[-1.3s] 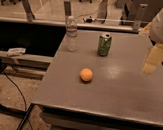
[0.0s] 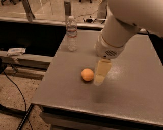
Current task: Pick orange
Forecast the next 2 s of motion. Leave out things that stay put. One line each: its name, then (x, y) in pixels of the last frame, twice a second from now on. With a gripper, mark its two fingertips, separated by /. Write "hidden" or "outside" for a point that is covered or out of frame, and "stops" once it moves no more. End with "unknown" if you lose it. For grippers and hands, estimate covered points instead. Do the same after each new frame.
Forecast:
orange: (88, 75) (88, 75) (88, 75) (88, 73) (89, 70)
robot gripper: (97, 84)/(96, 48) (90, 87)/(90, 53) (88, 87)/(89, 61) (89, 84)/(90, 67) (90, 77)/(91, 68)

